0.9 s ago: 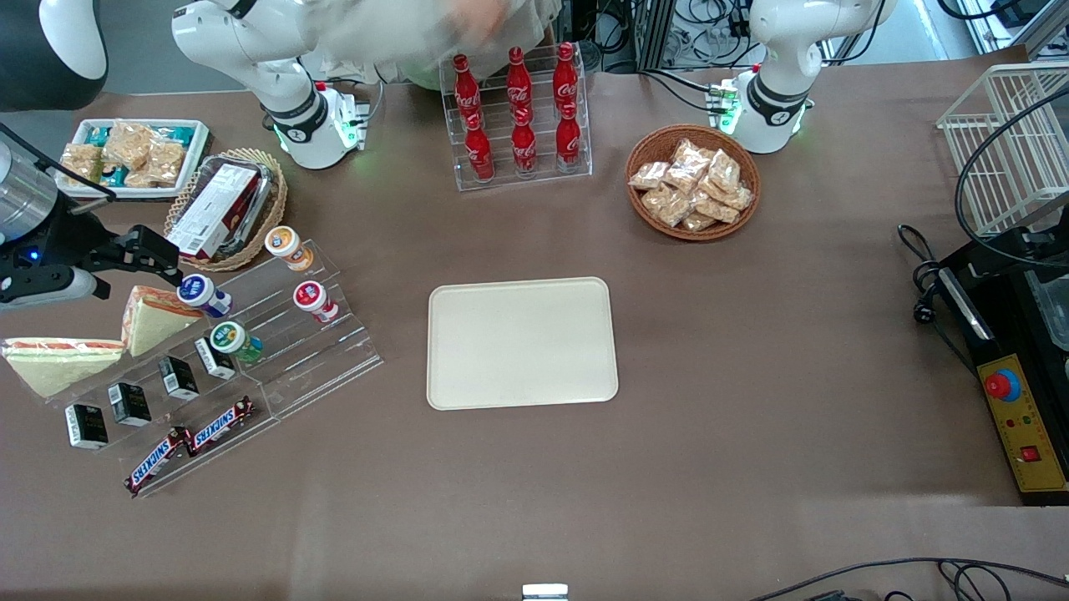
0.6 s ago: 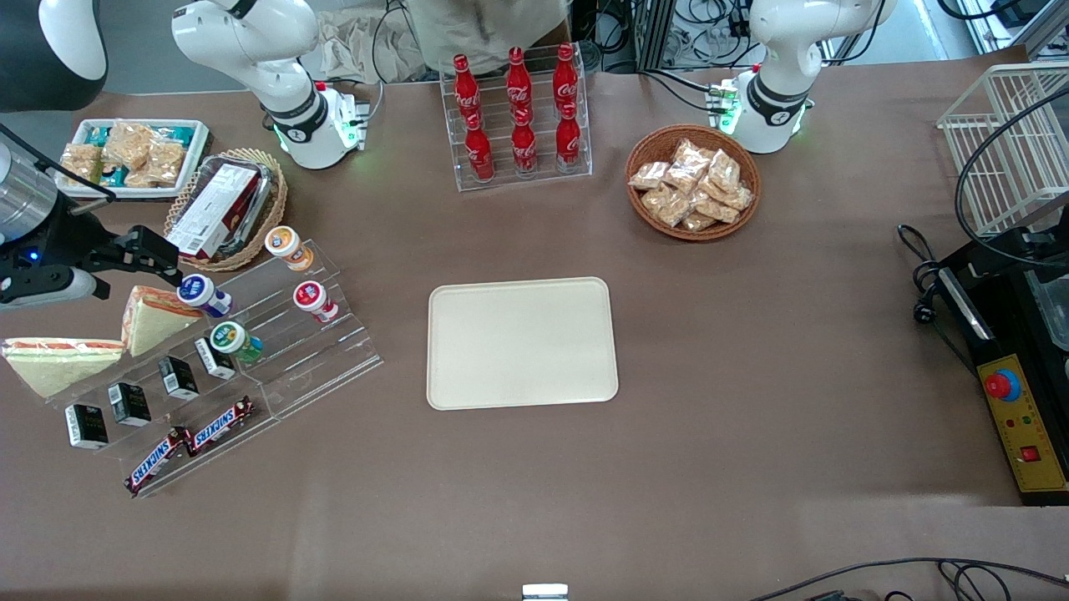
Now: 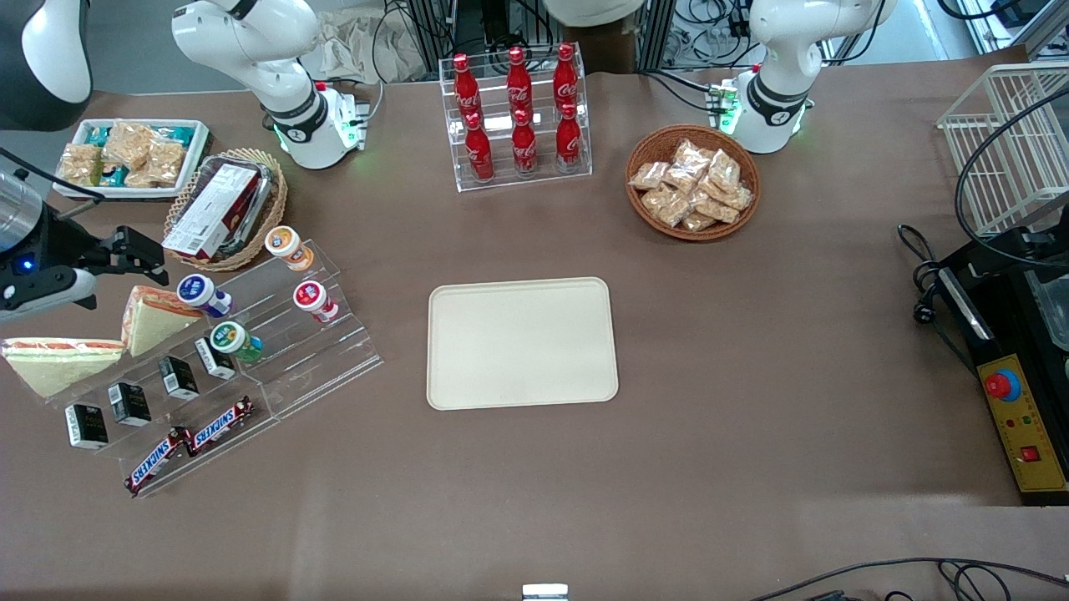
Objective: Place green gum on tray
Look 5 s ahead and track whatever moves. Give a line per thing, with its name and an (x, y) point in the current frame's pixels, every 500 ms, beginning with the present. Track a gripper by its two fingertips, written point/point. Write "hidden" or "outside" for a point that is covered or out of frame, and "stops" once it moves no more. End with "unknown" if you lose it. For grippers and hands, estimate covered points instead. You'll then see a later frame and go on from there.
green gum bottle: (236, 342) (236, 342) (236, 342) (236, 342) (236, 342) (233, 344) (186, 330) (271, 312) (366, 293) (415, 297) (449, 307)
gripper: (100, 302)/(165, 280) (158, 330)/(213, 311) (196, 341)/(244, 321) (205, 338)/(251, 319) (211, 343)/(252, 327) (217, 347)/(245, 337) (164, 330)/(197, 319) (188, 288)/(227, 279) (348, 260)/(384, 259) (416, 292)/(445, 295) (440, 298)/(465, 301)

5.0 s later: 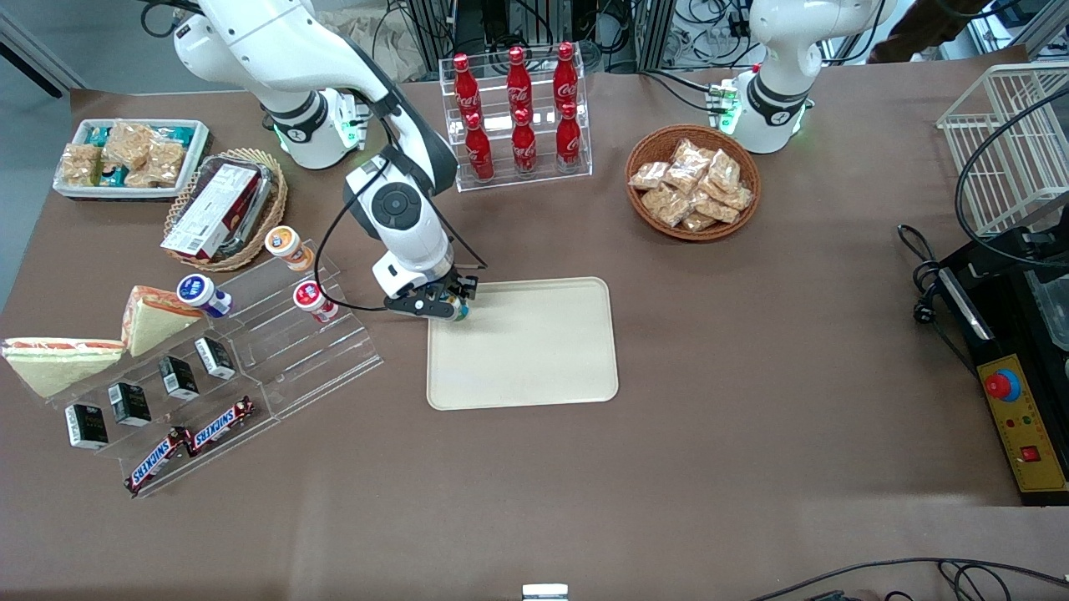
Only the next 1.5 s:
gripper: (439, 297)/(465, 300) (433, 301)/(472, 308) (431, 301)/(474, 308) (359, 264)/(416, 266)

